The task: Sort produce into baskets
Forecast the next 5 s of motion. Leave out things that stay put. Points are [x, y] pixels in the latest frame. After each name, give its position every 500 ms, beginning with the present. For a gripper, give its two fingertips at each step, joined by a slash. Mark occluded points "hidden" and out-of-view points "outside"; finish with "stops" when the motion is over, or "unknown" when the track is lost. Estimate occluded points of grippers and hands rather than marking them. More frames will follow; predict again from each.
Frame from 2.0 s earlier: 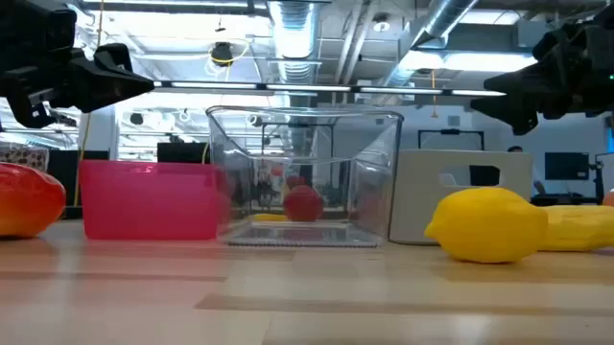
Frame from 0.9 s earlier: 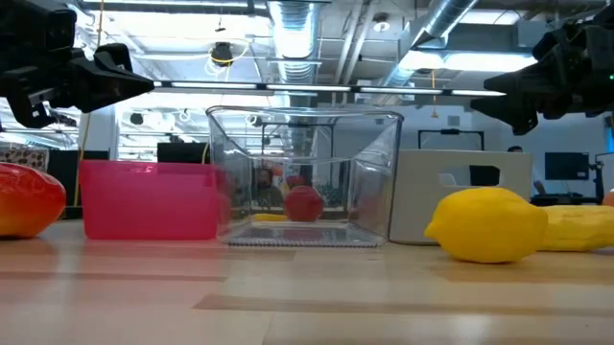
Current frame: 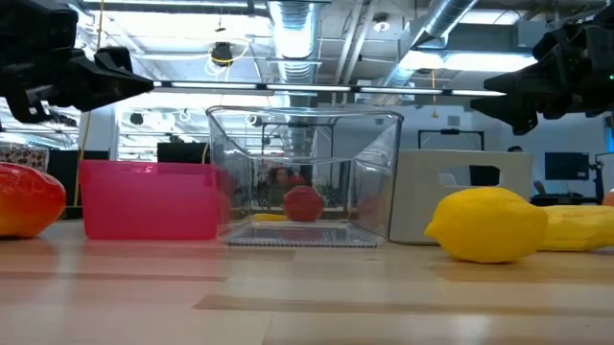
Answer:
robot's left gripper: [150, 86]/[150, 86] [150, 86]/[150, 86] [162, 91]/[162, 90] [167, 97]/[167, 81] [167, 71]/[170, 43] [165, 33]/[183, 18] [185, 59]/[205, 52] [184, 133]/[205, 133] [174, 155]/[198, 158] [167, 172]/[199, 176] [166, 190]/[198, 195]

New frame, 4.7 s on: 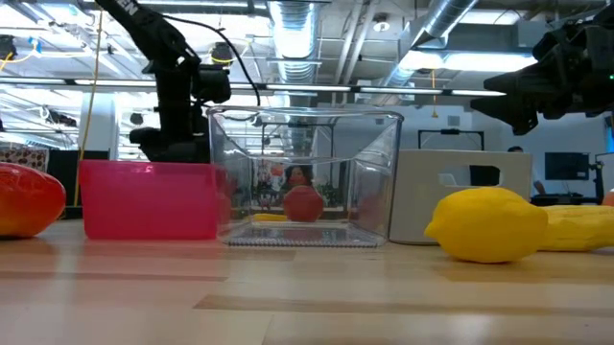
red tomato: hidden hidden hidden hidden hidden hidden [284, 139] [284, 140] [283, 141] [283, 143] [307, 178]
robot's left gripper: [167, 180]/[199, 185] [162, 196]/[194, 201] [165, 203]/[193, 207] [182, 198]/[205, 199] [233, 120]/[250, 107] [277, 77]/[287, 46] [286, 136]/[297, 114] [285, 153]/[296, 135] [286, 153]/[293, 135] [286, 153]/[293, 135] [288, 151]/[298, 125]

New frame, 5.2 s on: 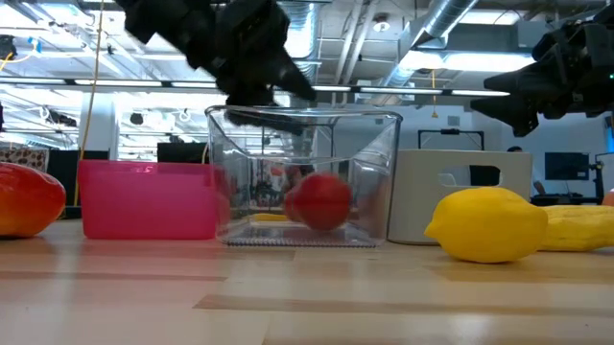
red tomato: [322, 201] [296, 200] [292, 200] [302, 201] [308, 201] [300, 201] [300, 200] [312, 200] stops
robot's left gripper: [305, 126]/[317, 94] [320, 90]/[329, 58] [305, 100]/[314, 80] [302, 108]/[315, 93] stops
robot's right gripper: [484, 87]/[472, 108] [484, 85]/[472, 107] [475, 59]/[472, 84] [474, 53]/[475, 76] [474, 49]/[475, 80] [474, 53]/[473, 86] [461, 112]/[481, 123] [453, 158]/[474, 155] [467, 197]/[491, 191] [483, 215]/[503, 209] [463, 177]/[485, 182]

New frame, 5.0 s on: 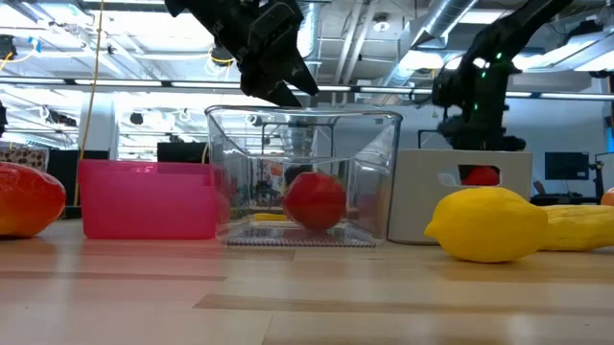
red tomato: [316, 200] [316, 200] [316, 200] [316, 200] [301, 200] [293, 200] [316, 200] hidden hidden hidden hidden
red tomato: [481, 187] [433, 160] [385, 133] [337, 106] [331, 163] [316, 198] [292, 198] [297, 199] [305, 199] [309, 199] [310, 199]
robot's left gripper: [302, 110]/[315, 95] [297, 116]/[313, 104] [292, 120]/[310, 110] [291, 121]/[309, 111] [292, 121]/[309, 111] [294, 119]/[319, 101] [280, 144]/[308, 121] [289, 182]/[321, 169] [288, 206]/[321, 201] [295, 204]/[315, 201] [317, 139]/[332, 131]
robot's right gripper: [463, 177]/[485, 182] [403, 88]/[412, 112] [359, 47]/[355, 84] [334, 81]/[331, 117] [330, 78]/[326, 123] [378, 36]/[370, 77] [380, 28]/[375, 66] [383, 34]/[378, 72] [389, 40]/[384, 77] [408, 12]/[399, 53] [445, 35]/[441, 66]

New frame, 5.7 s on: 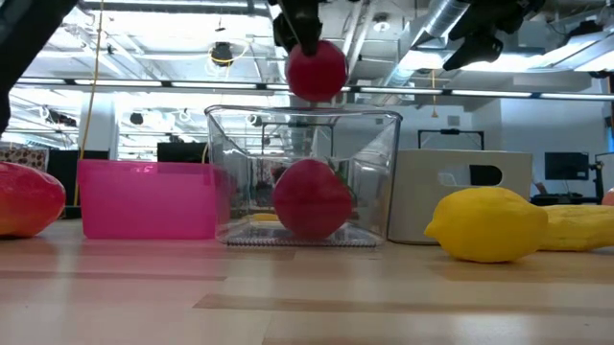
red tomato: [312, 199] [314, 198] [285, 199] [272, 199] [298, 200] [288, 200] [292, 200] [287, 200] [295, 199] stops
red tomato: [316, 71] [314, 74] [339, 192] [324, 201] stops
yellow corn cob: [574, 228] [574, 228] [574, 228] [574, 228] [574, 228] [574, 228] [574, 228] [574, 228] [563, 176] [510, 66] [428, 74]
robot's left gripper: [306, 76]/[308, 59] [304, 78]/[309, 60] [297, 85]/[300, 65] [301, 89]/[300, 75] [312, 87]/[314, 75] [313, 87]/[315, 73] [313, 87]/[315, 73] [313, 87]/[315, 73] [298, 46]/[299, 27] [265, 19]/outside [186, 44]/[182, 25]
robot's right gripper: [448, 39]/[444, 69] [450, 40]/[446, 70] [480, 60]/[474, 88] [525, 37]/[500, 79] outside/[558, 127] outside/[569, 191] outside/[571, 225] outside/[595, 230] outside [547, 82]/[532, 96] [464, 111]/[457, 119]

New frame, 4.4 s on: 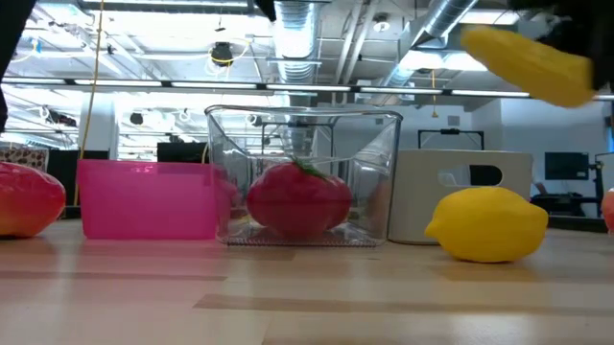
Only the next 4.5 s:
yellow corn cob: [530, 65] [431, 70] [416, 92] hidden hidden hidden hidden hidden hidden hidden
red-orange mango: [17, 199] [17, 199] [17, 199] [17, 199] [17, 199] [17, 199] [25, 199] [29, 198] [22, 170] [128, 68]
robot's left gripper: [273, 19]/outside [205, 41]/[201, 23] [136, 68]/[127, 48] [89, 94]/[57, 74] [42, 132]/outside [23, 176]/outside [23, 197]/outside [29, 197]/outside [1, 184]/outside [124, 71]/[111, 32]
robot's right gripper: [588, 88]/[564, 103] [470, 100]/[461, 110] [452, 121]/[448, 128] [446, 123]/[443, 132] stops

